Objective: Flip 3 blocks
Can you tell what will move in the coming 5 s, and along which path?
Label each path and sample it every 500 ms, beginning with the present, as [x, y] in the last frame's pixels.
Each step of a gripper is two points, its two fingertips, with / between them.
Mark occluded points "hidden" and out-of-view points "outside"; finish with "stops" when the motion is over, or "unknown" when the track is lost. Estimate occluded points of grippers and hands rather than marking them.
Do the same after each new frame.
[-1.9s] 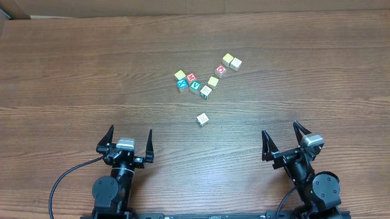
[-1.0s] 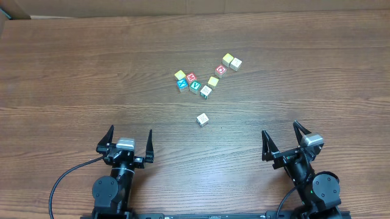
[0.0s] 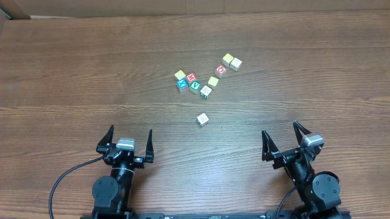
robot's left gripper: [114, 127]/[147, 131] [114, 127]/[148, 131] [114, 127]/[147, 131] [114, 127]/[147, 131] [114, 127]/[147, 131] [115, 127]/[148, 131] [127, 126]/[159, 134] [142, 112]/[169, 116] [158, 116]/[180, 108] [178, 124]/[194, 118] [187, 123]/[203, 114]
robot's right gripper: [264, 131]/[293, 123] [263, 131]/[292, 123] [265, 130]/[295, 120] [250, 109]/[280, 101] [239, 138]/[267, 137] [236, 141]/[262, 140] [234, 140]/[258, 140] [233, 138]/[258, 138] [234, 138]/[259, 138] [238, 134]/[266, 136] [248, 130]/[277, 135]

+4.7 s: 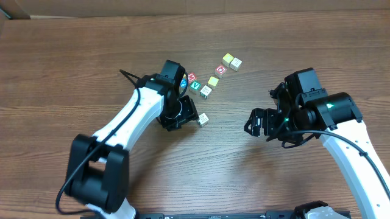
white wooden block: [203, 120] [203, 120] [203, 121] [202, 121] [201, 123] [195, 141] [195, 154] [196, 156] stops
robot's left gripper: [182, 125]/[196, 118] [191, 122]/[207, 111] [195, 123]/[210, 114] [194, 125]/[207, 117] [198, 125]/[205, 121] [188, 136]/[192, 136] [194, 158]/[201, 157] [192, 159]/[204, 157] [182, 121]/[204, 115] [183, 92]/[201, 87] [190, 93]/[205, 86]
robot's right gripper: [246, 129]/[274, 135] [248, 130]/[277, 135] [249, 133]/[278, 137] [249, 136]/[278, 140] stops

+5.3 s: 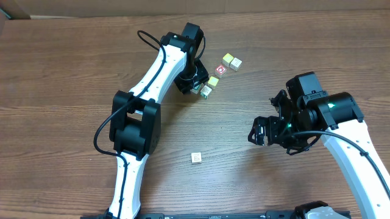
robot's left gripper: [192, 91]/[203, 84] [191, 90]/[201, 83] [195, 95]/[201, 90] [192, 86]/[199, 82] [187, 86]/[200, 79] [193, 94]/[205, 88] [190, 93]/[198, 90] [191, 94]/[194, 92] [164, 81]/[168, 79] [151, 117]/[155, 115] [169, 164]/[174, 163]

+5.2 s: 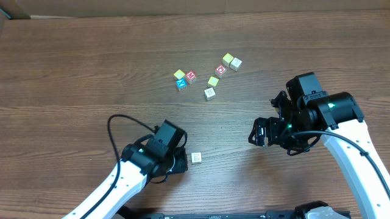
robot's left gripper: [178, 163]/[183, 162] [180, 166]/[185, 166] [180, 162]/[187, 161] [181, 159]/[188, 159] [181, 160]/[188, 159] [181, 143]/[193, 142] [151, 135]/[174, 129] [146, 133]/[170, 126] stops
robot's right gripper: [250, 141]/[280, 145] [251, 142]/[280, 146] [251, 142]/[280, 146] [251, 143]/[280, 147] [251, 143]/[280, 147] [251, 143]/[280, 147] [239, 129]/[267, 130] [208, 112]/[234, 105] [204, 105]/[222, 94] [199, 91]/[214, 84] [203, 98]/[214, 93]

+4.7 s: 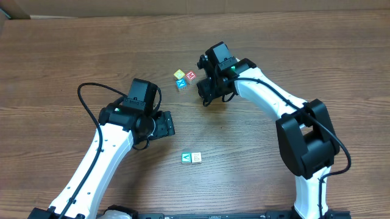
white block with green side: hidden hidden hidden [219, 103] hidden [216, 163] [213, 162] [210, 161] [209, 160] [207, 159] hidden
robot's right gripper: [201, 94]/[215, 88] [203, 98]/[214, 93] [207, 96]/[214, 94] [213, 100]/[219, 99] [224, 121]/[231, 120] [217, 159]/[224, 158] [208, 159]/[215, 160] [208, 160]/[214, 160] [207, 158]/[213, 159] [204, 158]/[214, 159] [202, 158]/[212, 158]

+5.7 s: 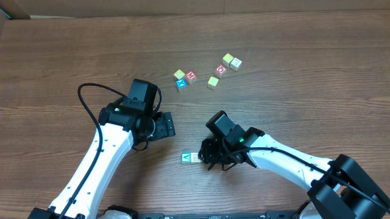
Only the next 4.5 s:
robot's left gripper: [145, 135]/[170, 128] [145, 136]/[170, 129] [145, 136]/[170, 129] [145, 136]/[170, 129] [145, 136]/[170, 129] [145, 137]/[170, 130] [144, 137]/[170, 130] [146, 143]/[165, 140] [162, 146]/[162, 146] [164, 158]/[165, 158]
robot's right gripper: [199, 157]/[210, 157] [203, 152]/[212, 152] [208, 140]/[208, 140] [206, 140]/[206, 140] [203, 144]/[203, 144] [199, 149]/[199, 149] [201, 144]/[201, 144] [226, 117]/[226, 117] [232, 141]/[232, 141] [226, 158]/[226, 158]

